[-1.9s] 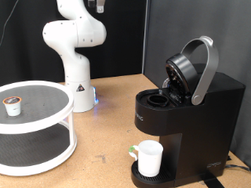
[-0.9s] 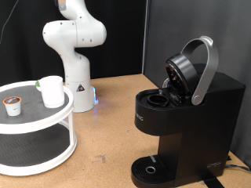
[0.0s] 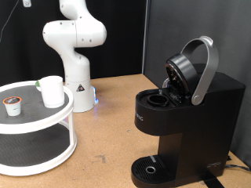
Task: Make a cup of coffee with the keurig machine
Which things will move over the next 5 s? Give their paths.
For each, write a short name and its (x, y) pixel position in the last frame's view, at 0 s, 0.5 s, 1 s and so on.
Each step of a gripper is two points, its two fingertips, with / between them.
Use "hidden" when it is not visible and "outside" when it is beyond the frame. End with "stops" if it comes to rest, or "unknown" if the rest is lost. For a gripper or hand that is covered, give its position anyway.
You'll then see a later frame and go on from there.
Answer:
white robot gripper: (27, 5)/(27, 1) (17, 10)/(18, 6) (7, 15)/(9, 11) (1, 26)/(5, 21) (4, 46)/(7, 39) (6, 65)/(9, 58) (7, 86)/(10, 78) (11, 101)/(13, 91) (14, 105)/(15, 96) (15, 107)/(16, 98) (13, 104)/(13, 98)

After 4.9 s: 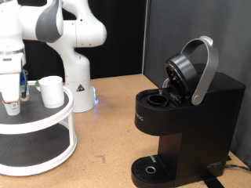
white coffee pod with orange rim: (12, 105) (7, 95) (18, 87) (31, 79) (54, 70) (79, 62) (97, 57) (122, 47) (134, 47) (144, 49) (145, 65)
white robot gripper: (15, 107)/(14, 100) (9, 95)/(9, 89) (18, 86)/(20, 80) (30, 77)/(33, 70) (51, 67)/(54, 61) (74, 59)/(77, 53) (93, 54)/(95, 48) (121, 45)/(121, 40) (135, 44)/(133, 39) (146, 46)/(143, 42) (148, 63)/(145, 58)

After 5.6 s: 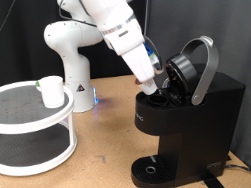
white coffee pod with orange rim: (146, 84) (155, 87) (156, 89) (154, 92) (153, 93) (156, 96) (156, 96) (156, 96) (158, 95) (159, 94) (159, 96)
white robot gripper: (150, 84)/(147, 79) (159, 87)/(155, 81) (161, 87)/(157, 82) (158, 91)/(155, 86) (157, 94)/(153, 88) (158, 101)/(155, 95) (160, 94)/(155, 87) (159, 90)/(154, 81) (164, 90)/(155, 81) (166, 89)/(156, 80) (165, 88)/(156, 80)

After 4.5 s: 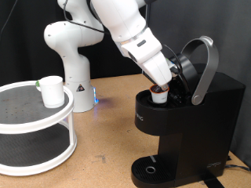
white coffee pod with orange rim: (159, 94) (159, 96) (158, 98) (158, 100) stops
white robot gripper: (166, 89)/(156, 80) (165, 88)/(156, 80) (165, 88)/(155, 80) (164, 88)/(155, 80) (158, 89)/(151, 80) (153, 90)/(147, 81) (141, 82)/(137, 73) (127, 60)/(123, 52) (130, 47)/(126, 39) (156, 29)/(148, 22) (177, 22)/(164, 18)

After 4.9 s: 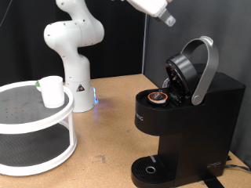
black coffee machine lid with silver handle: (191, 70) (191, 70) (191, 70) (191, 70) (191, 70) (191, 70) (191, 70) (189, 70) (187, 70) (181, 75) (173, 80)
white robot gripper: (172, 23)/(160, 19) (195, 16)/(179, 14) (219, 10)/(197, 9) (233, 9)/(210, 10) (232, 18)/(216, 18) (231, 27)/(221, 26) (225, 34)/(220, 32) (214, 35)/(209, 33) (203, 37)/(198, 35) (183, 45)/(178, 43) (160, 55)/(156, 53)

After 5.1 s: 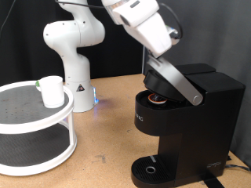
black coffee machine lid with silver handle: (172, 82) (168, 90) (167, 91) stops
white robot gripper: (155, 58)/(152, 55) (146, 82)/(143, 79) (140, 94)/(138, 91) (137, 97)/(135, 93) (137, 83)/(135, 80) (131, 74)/(130, 70) (120, 69)/(118, 65) (105, 65)/(104, 60) (96, 63)/(96, 58) (84, 59)/(86, 55) (77, 55)/(79, 51)

